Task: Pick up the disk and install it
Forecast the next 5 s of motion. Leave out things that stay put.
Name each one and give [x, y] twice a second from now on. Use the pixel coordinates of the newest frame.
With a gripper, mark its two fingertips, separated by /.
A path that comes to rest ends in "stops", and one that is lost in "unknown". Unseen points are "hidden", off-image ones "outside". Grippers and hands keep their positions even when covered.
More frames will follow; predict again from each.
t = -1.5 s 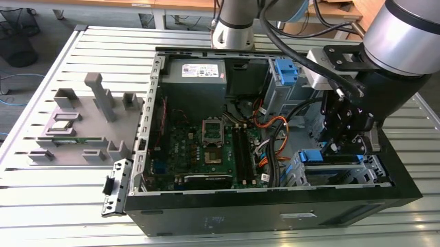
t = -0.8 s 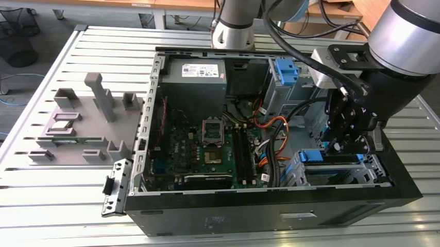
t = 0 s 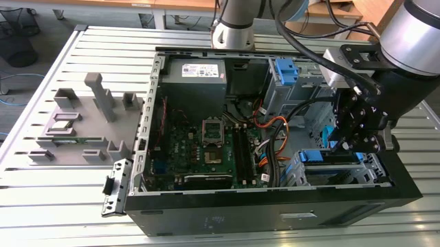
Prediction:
gripper: [335, 142]/[339, 152] [338, 141]/[343, 151] [343, 140]/[348, 151] [345, 139]/[349, 149] stops

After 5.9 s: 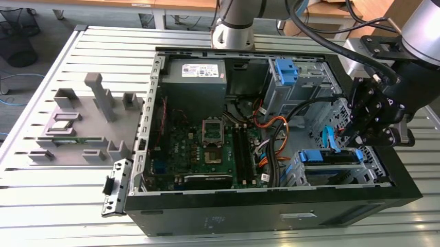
gripper: [347, 137]/[351, 147] [348, 137]/[352, 147] [349, 135]/[353, 145] [350, 134]/[354, 144] [350, 133]/[354, 143] [349, 131]/[354, 141] [351, 130]/[355, 140] [352, 128]/[356, 138] [354, 127]/[359, 137] [358, 126]/[362, 136] [363, 125]/[367, 135]

